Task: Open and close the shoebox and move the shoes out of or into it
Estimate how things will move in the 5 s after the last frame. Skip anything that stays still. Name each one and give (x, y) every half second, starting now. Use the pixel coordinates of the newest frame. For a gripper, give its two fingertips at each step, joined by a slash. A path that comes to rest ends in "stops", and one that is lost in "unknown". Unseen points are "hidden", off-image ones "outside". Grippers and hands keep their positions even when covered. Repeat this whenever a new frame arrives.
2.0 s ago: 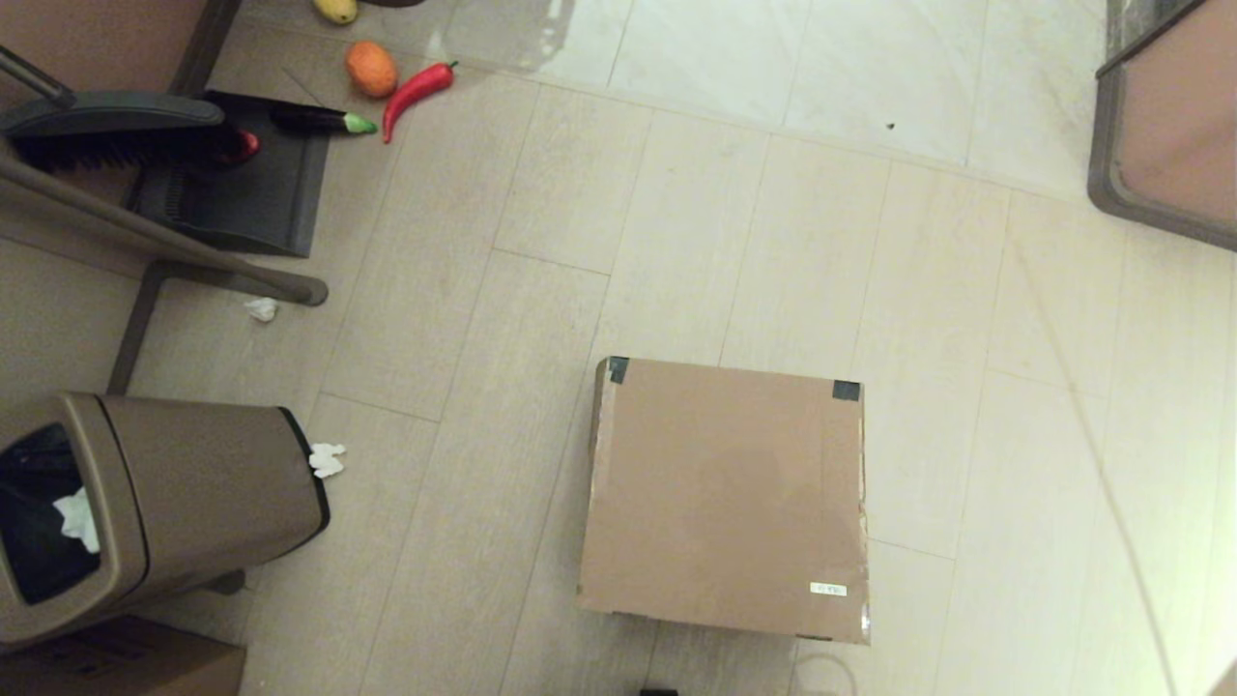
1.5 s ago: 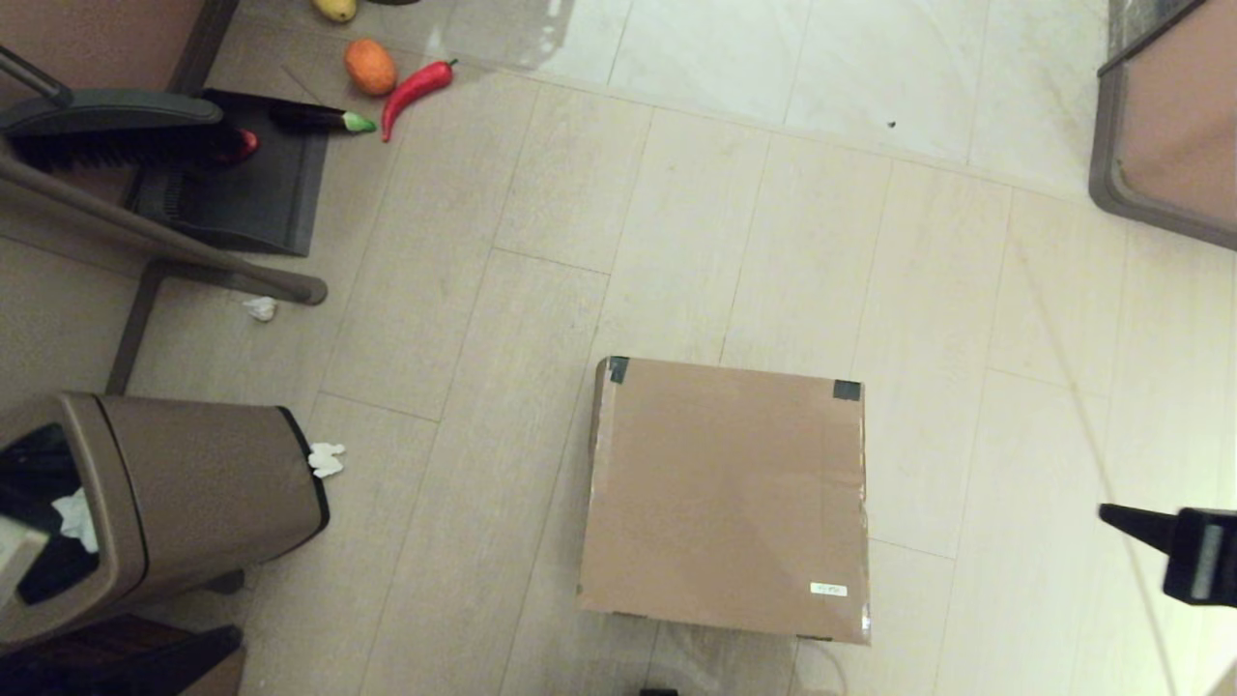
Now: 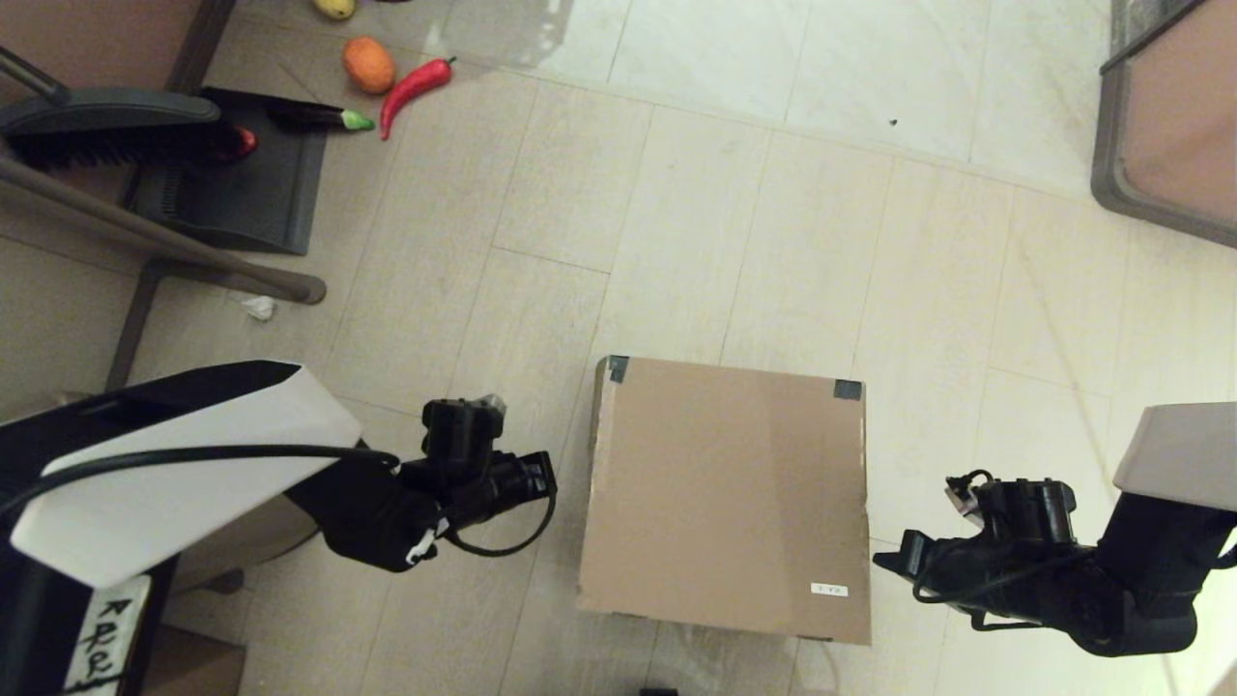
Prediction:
robot's left gripper: (543, 482)/(545, 482) (546, 491)/(548, 490) (553, 495)/(555, 495) (552, 487)/(555, 486) (543, 491)/(545, 491) (542, 487)/(544, 487) (548, 497)/(550, 497) (554, 503)/(556, 503) (563, 511)/(565, 511) (566, 514)/(568, 513) (563, 499)/(565, 499)
robot's right gripper: (877, 557)/(878, 558) (847, 545)/(848, 547) (840, 531)/(841, 533) (850, 541)/(851, 543) (862, 545)/(864, 547) (857, 550)/(858, 551) (855, 555)/(857, 557) (841, 556)/(843, 558) stops

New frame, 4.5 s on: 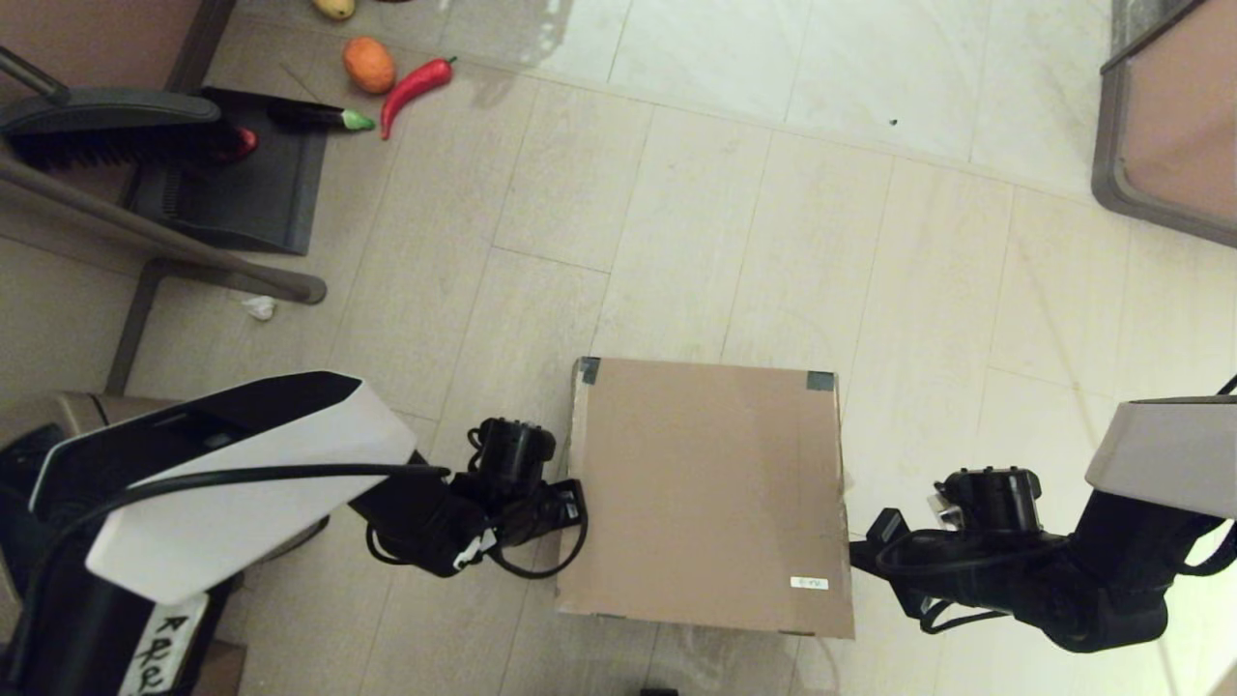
brown cardboard shoebox: (705, 497) (708, 497) (709, 496) (711, 495) (714, 499) (717, 502) (721, 503) (725, 498) (725, 492) (724, 484) (726, 474)
robot's left gripper: (566, 514)/(568, 513) (563, 498)/(565, 498) (563, 484)/(565, 483) (562, 471)/(564, 470) (568, 470)/(571, 470) (572, 471)/(575, 470) (571, 470)/(573, 469) (570, 464)/(572, 463) (564, 426)/(566, 425) (540, 394)/(542, 393) (502, 360)/(504, 359)
robot's right gripper: (834, 547)/(836, 549) (844, 549)/(845, 551) (848, 538)/(849, 540) (847, 553)/(848, 555) (839, 560)/(840, 562) (829, 568)/(830, 570) (827, 568)/(828, 570) (838, 546)/(839, 549) (848, 543)/(848, 545) (853, 534)/(853, 537) (866, 518)/(867, 521)

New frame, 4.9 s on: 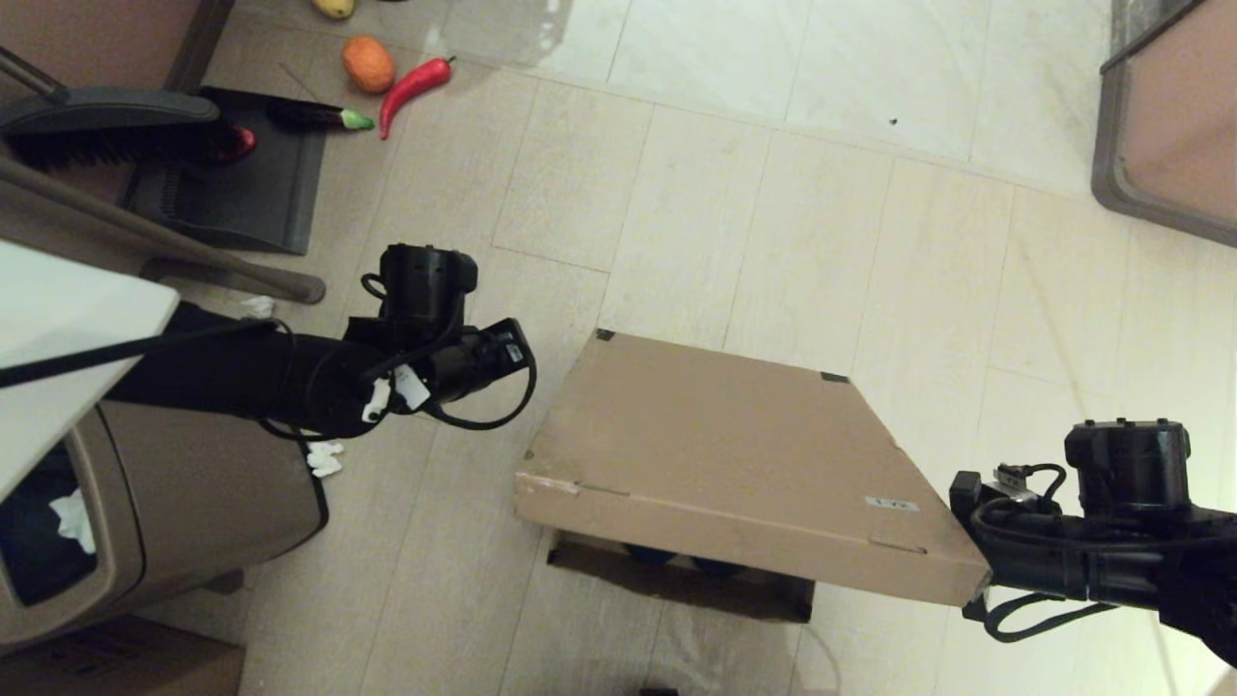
brown cardboard shoebox: (727, 476) (723, 463) (719, 438) (715, 411) (711, 389) (711, 389) (711, 389) (720, 391) (729, 392) (743, 396) (744, 396)
blue slipper: (663, 462) (663, 462) (663, 462) (663, 462) (663, 462) (663, 462) (663, 462) (674, 465) (684, 468) (697, 473) (698, 474)
blue slipper: (738, 474) (738, 474) (738, 474) (738, 474) (738, 474) (738, 474) (738, 474) (748, 475) (758, 476) (776, 479) (777, 479)
robot's left gripper: (507, 361)/(509, 360) (482, 359)/(484, 358) (483, 367)/(485, 366) (466, 422)/(468, 421) (441, 468)/(444, 467) (483, 458)/(486, 458) (533, 454)/(536, 454) (552, 460)/(554, 459) (583, 483)/(585, 483) (595, 506)/(598, 505) (574, 499)/(576, 498)
robot's right gripper: (863, 522)/(864, 525) (886, 462)/(886, 465) (916, 340)/(915, 343) (871, 380)/(872, 382) (779, 502)/(782, 502) (755, 507)/(758, 507) (766, 509)/(769, 509) (773, 515)/(775, 514) (780, 522)/(782, 522) (786, 529)/(789, 529) (762, 522)/(768, 522)

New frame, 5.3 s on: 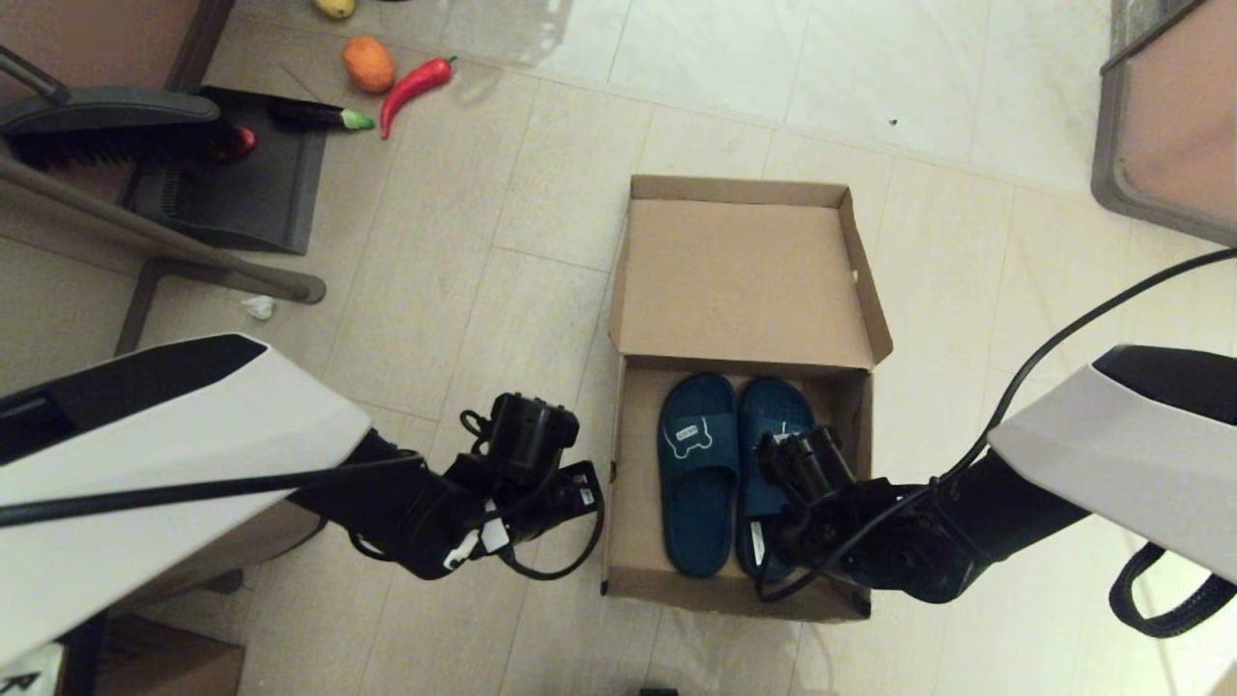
blue slipper: (698, 474) (698, 474) (698, 474) (698, 474) (698, 474) (703, 478) (722, 479) (829, 458) (935, 437) (985, 438) (955, 440)
blue slipper: (777, 479) (777, 479) (777, 479) (777, 479) (776, 478) (783, 479) (804, 478) (922, 469) (1039, 460) (1087, 461) (1040, 456)
robot's left gripper: (570, 495)/(572, 495) (558, 490)/(560, 489) (551, 486)/(553, 486) (551, 488)/(553, 488) (547, 498)/(549, 497) (546, 499)/(549, 498) (548, 497)/(550, 496) (543, 498)/(545, 497) (522, 489)/(524, 489) (469, 465)/(471, 463) (464, 467)/(466, 466)
robot's right gripper: (751, 528)/(786, 525) (716, 510)/(774, 505) (701, 487)/(766, 484) (700, 482)/(768, 478) (716, 481)/(747, 479) (733, 479)/(736, 479) (755, 468)/(759, 468) (810, 436)/(814, 435) (999, 421)/(1004, 422) (1056, 431)/(1061, 432) (987, 437)/(991, 438)

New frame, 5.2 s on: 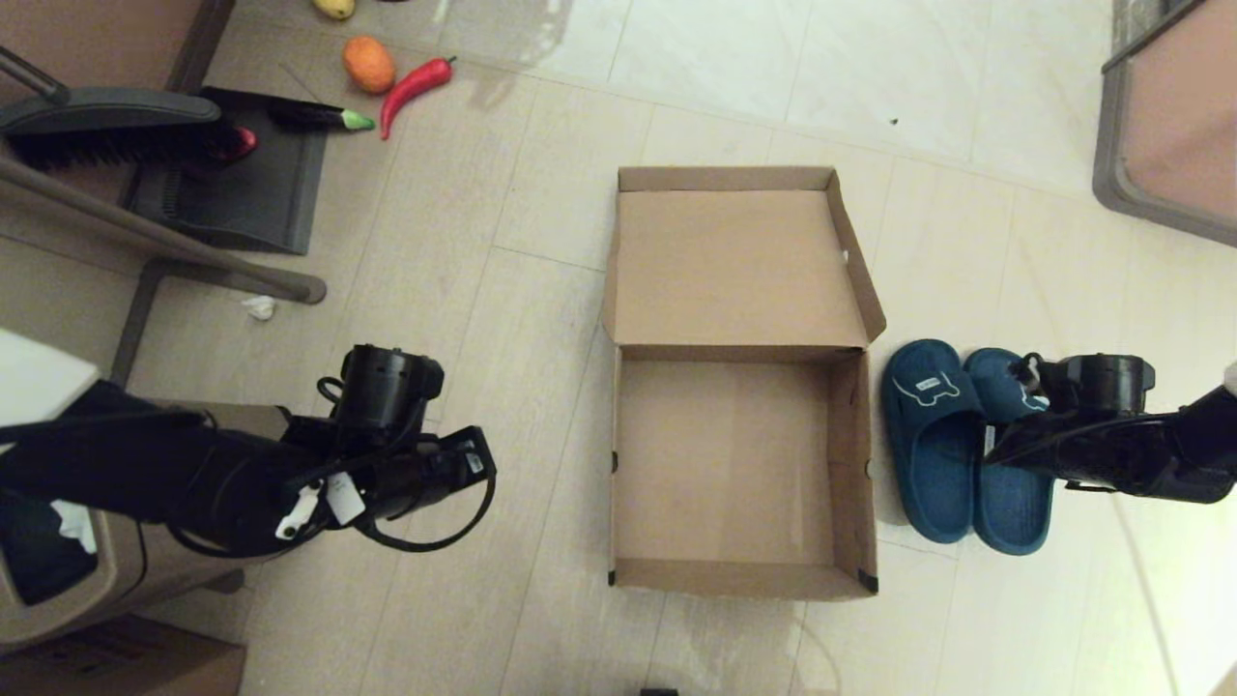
robot's left gripper: (464, 473)/(467, 472) (462, 478)/(465, 477) (459, 492)/(461, 491) (459, 500)/(461, 499) (456, 497)/(458, 496) (456, 490)/(458, 488) (498, 478)/(501, 477) stops
robot's right gripper: (979, 435)/(982, 435) (972, 440)/(975, 440) (970, 438)/(975, 439) (952, 439)/(998, 446) (969, 471)/(1038, 482) (960, 457)/(1034, 470) (953, 437)/(1025, 449) (940, 431)/(1009, 442) (927, 431)/(994, 441) (924, 421)/(978, 428) (942, 411)/(955, 413)

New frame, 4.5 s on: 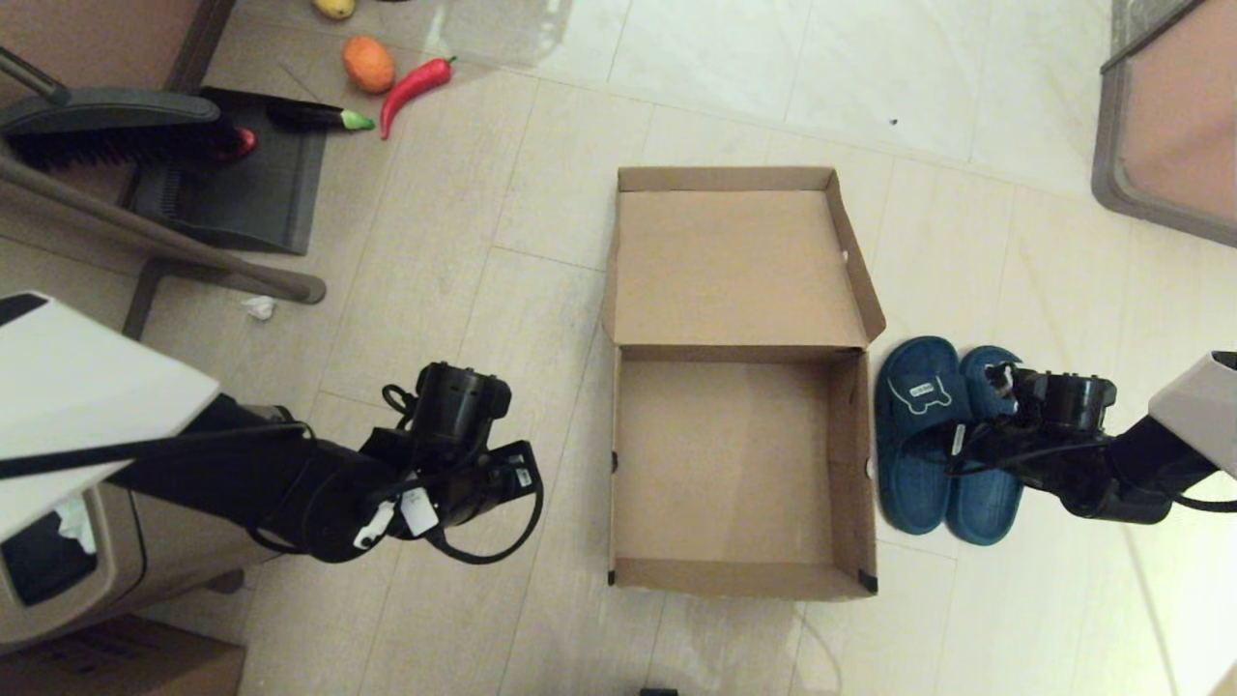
blue slipper: (920, 433) (936, 438) (952, 443) (898, 460) (798, 485) (749, 490) (735, 482) (720, 474) (714, 461) (708, 447) (705, 441)
blue slipper: (990, 445) (1011, 450) (1033, 454) (985, 467) (890, 486) (840, 489) (820, 483) (800, 476) (790, 464) (781, 451) (777, 445)
robot's left gripper: (504, 480)/(506, 479) (503, 479)/(505, 478) (501, 474)/(504, 473) (487, 466)/(490, 466) (480, 465)/(482, 464) (470, 468)/(473, 467) stops
robot's right gripper: (925, 419)/(976, 426) (944, 412)/(954, 413) (970, 428)/(981, 430) (970, 406)/(981, 407) (827, 438)/(840, 438) (761, 467)/(773, 466) (747, 460)/(758, 460) (750, 446)/(761, 447) (743, 431)/(760, 432) (724, 434)/(776, 436) (736, 486)/(804, 482)

